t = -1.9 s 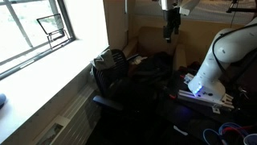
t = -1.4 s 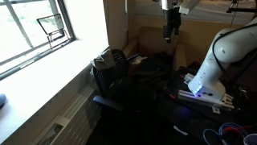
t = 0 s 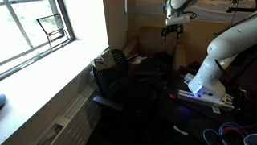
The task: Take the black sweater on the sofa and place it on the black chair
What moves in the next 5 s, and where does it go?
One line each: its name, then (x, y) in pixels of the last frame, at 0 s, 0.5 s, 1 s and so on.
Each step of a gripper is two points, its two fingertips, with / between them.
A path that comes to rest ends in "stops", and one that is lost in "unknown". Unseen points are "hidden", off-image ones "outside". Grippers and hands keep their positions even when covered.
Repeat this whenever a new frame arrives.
gripper: (177, 39)/(165, 41) (184, 44)/(174, 44) (180, 42)/(171, 40) (184, 40)/(176, 37) (180, 39)/(174, 34) (176, 42)/(174, 38) (175, 43)/(173, 40) (167, 46)/(168, 42) (166, 52)/(168, 48) (166, 50)/(168, 45) (163, 56)/(163, 51)

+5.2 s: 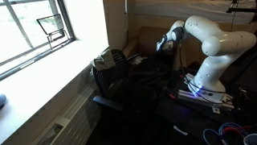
gripper: (164, 56)/(163, 52) (163, 57)/(162, 52) (164, 60)/(162, 56) (163, 58)/(163, 53) (164, 59)/(163, 55) (164, 58)/(164, 57) (163, 55)/(163, 55) (160, 53)/(161, 52) (162, 56)/(163, 53) (161, 58)/(163, 54) (161, 61)/(162, 57)

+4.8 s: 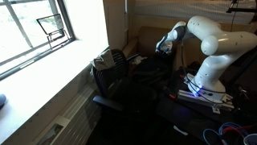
gripper: (161, 61)/(162, 57) (163, 60)/(164, 55) (164, 59)/(165, 54) (161, 55)/(164, 50) (161, 56)/(163, 52) (161, 57)/(163, 52) (165, 62)/(166, 59) (166, 60)/(167, 59) (167, 48)/(167, 48) (162, 52)/(164, 50) (162, 56)/(164, 53)

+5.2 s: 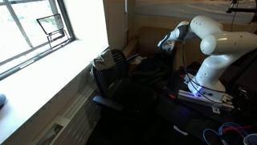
black sweater: (154, 62) (154, 62) (154, 62) (154, 62) (154, 62) (155, 61) (156, 60) (157, 52) (152, 48) (148, 39) (137, 23)
gripper: (162, 55)/(165, 50) (162, 56)/(165, 52) (162, 57)/(165, 53) (163, 57)/(165, 56) (162, 56)/(164, 55) (162, 57)/(162, 57) (163, 44)/(163, 44) (162, 23)/(162, 22) (155, 25)/(155, 25) (152, 9)/(152, 8) outside

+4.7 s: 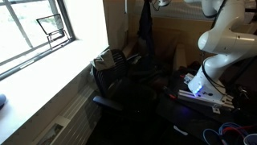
black sweater: (146, 32) (134, 20) (144, 25) (130, 21) (129, 27) (130, 26) (126, 30) (120, 36) (114, 43) (117, 57) (121, 71)

